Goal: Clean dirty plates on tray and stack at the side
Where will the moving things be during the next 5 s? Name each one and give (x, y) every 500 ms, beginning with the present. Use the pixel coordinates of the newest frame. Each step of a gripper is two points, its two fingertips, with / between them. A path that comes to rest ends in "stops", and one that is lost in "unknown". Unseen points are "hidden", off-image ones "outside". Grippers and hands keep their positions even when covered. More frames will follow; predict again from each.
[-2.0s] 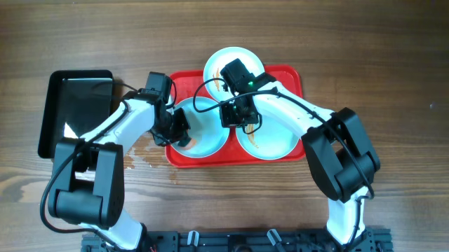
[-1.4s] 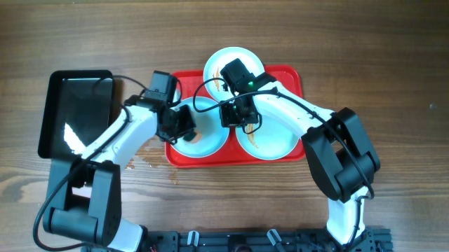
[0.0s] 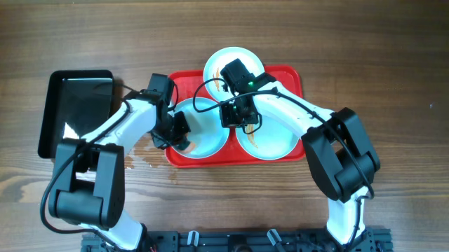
light blue plate: (199, 127) (199, 127) (199, 127) (199, 126) (199, 125) (198, 125) (197, 125) (199, 122) (212, 112) (224, 101) (226, 94)
orange and green sponge: (186, 146) (183, 146) (184, 148) (188, 141) (191, 133) (188, 134) (184, 136) (180, 137) (181, 134) stops
robot's left gripper: (184, 140)/(185, 140) (182, 139)/(182, 139) (184, 142)/(184, 142) (194, 125)/(194, 125) (193, 121)/(193, 121) (178, 134)/(178, 134) (172, 136)/(172, 136) (178, 130)/(178, 130) (178, 127)/(178, 127) (178, 121)/(179, 121) (178, 121)/(179, 121)
robot's right gripper: (227, 125)/(227, 125) (227, 125)/(227, 125) (227, 125)/(227, 125) (227, 125)/(227, 125) (227, 124)/(227, 124) (227, 124)/(227, 124) (225, 125)/(225, 125) (223, 114)/(223, 114) (242, 95)/(242, 95) (258, 90)/(258, 90) (257, 81)/(257, 81)

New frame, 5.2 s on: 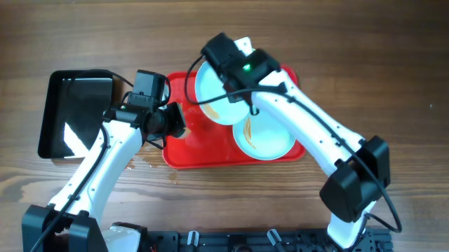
light blue plate: (223, 92) (214, 92) (209, 87) (209, 80) (210, 76) (213, 69) (210, 90) (206, 116) (200, 124) (194, 128) (194, 130)
orange and green sponge: (181, 132) (180, 133) (180, 133) (180, 133) (180, 133) (180, 133) (179, 135) (188, 132) (194, 131) (198, 132) (198, 132)
robot's left gripper: (178, 123)/(178, 123) (178, 124)/(178, 124) (178, 124)/(178, 124) (178, 124)/(178, 124) (178, 124)/(178, 124) (178, 124)/(178, 124) (176, 127)/(176, 127) (187, 122)/(187, 122) (193, 117)/(193, 117) (198, 123)/(198, 123) (198, 123)/(198, 123)
robot's right gripper: (251, 82)/(251, 82) (236, 83)/(236, 83) (233, 82)/(233, 82) (234, 76)/(234, 76) (234, 72)/(234, 72) (236, 66)/(236, 66) (232, 83)/(233, 83) (234, 103)/(234, 103) (226, 119)/(226, 119) (226, 126)/(226, 126) (223, 127)/(223, 127)

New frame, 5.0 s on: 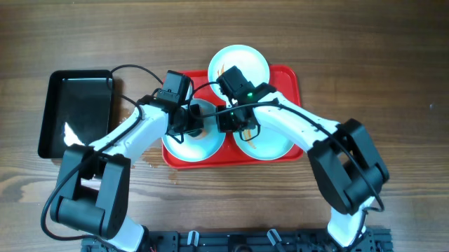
light blue plate: (194, 130) (193, 129) (192, 129) (193, 130) (193, 132) (192, 131) (193, 123) (208, 87) (212, 66) (208, 63) (220, 56)
orange and green sponge: (198, 132) (195, 130) (195, 130) (206, 135) (193, 142) (178, 136) (176, 119) (176, 119) (175, 124) stops
robot's left gripper: (198, 123)/(198, 123) (201, 119)/(201, 119) (183, 123)/(183, 123) (199, 128)/(200, 128) (195, 137)/(195, 137) (174, 134)/(174, 134) (170, 105)/(170, 105) (173, 110)/(173, 110) (173, 114)/(173, 114) stops
robot's right gripper: (223, 127)/(223, 127) (222, 128)/(222, 128) (223, 130)/(223, 130) (223, 130)/(224, 130) (223, 131)/(223, 131) (223, 130)/(223, 130) (220, 124)/(220, 124) (239, 72)/(239, 72) (248, 52)/(248, 52) (235, 56)/(236, 56) (245, 51)/(246, 51)

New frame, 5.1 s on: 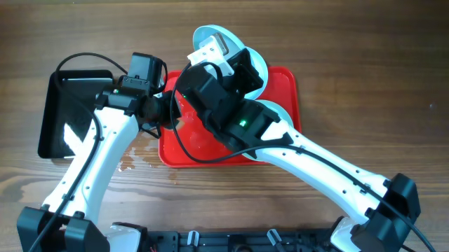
light blue plate: (222, 55) (222, 54) (228, 76) (312, 58) (351, 87) (352, 91) stops
robot's right gripper: (246, 51)/(246, 50) (246, 52)/(246, 51) (256, 70)/(257, 70) (346, 68)/(346, 68) (380, 107)/(381, 109) (351, 79)/(360, 93) (268, 62)/(289, 66) (258, 76)/(280, 78) (254, 63)/(276, 66) (256, 61)/(276, 63) (258, 72)/(272, 73)

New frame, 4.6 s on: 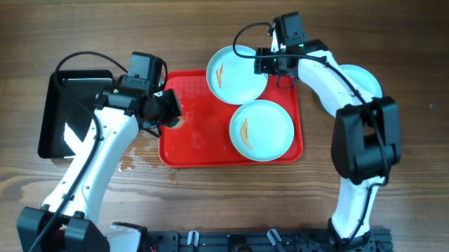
light blue plate: (237, 75) (237, 75) (237, 75) (235, 72) (224, 71) (204, 95) (196, 111) (196, 117) stops
orange and green sponge: (175, 122) (175, 122) (175, 123) (175, 123) (175, 123) (175, 123) (176, 117) (178, 117) (186, 121) (194, 126) (188, 128)
robot's left gripper: (171, 112)/(172, 112) (171, 112)/(172, 112) (171, 114)/(171, 113) (171, 114)/(171, 113) (171, 114)/(171, 113) (171, 113)/(171, 113) (172, 107)/(172, 107) (175, 109)/(175, 109) (184, 108)/(184, 108) (193, 117)/(193, 117) (194, 119)/(194, 119)
robot's right gripper: (256, 65)/(275, 66) (259, 72)/(271, 73) (262, 74)/(269, 74) (263, 74)/(263, 74) (254, 73)/(254, 73) (229, 94)/(229, 94) (225, 108)/(225, 108) (226, 117)/(227, 117) stops

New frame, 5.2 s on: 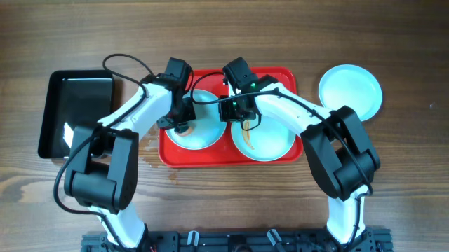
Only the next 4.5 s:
orange and green sponge: (183, 130) (187, 126) (196, 121) (196, 121) (180, 129) (189, 126) (199, 122) (202, 119) (195, 115) (189, 111)
robot's left gripper: (182, 121)/(182, 121) (177, 120)/(177, 120) (198, 107)/(198, 107) (200, 108)/(200, 108) (178, 123)/(178, 123) (180, 127)/(180, 127) (199, 105)/(199, 105) (199, 121)/(199, 121) (170, 115)/(170, 115) (176, 106)/(177, 106)

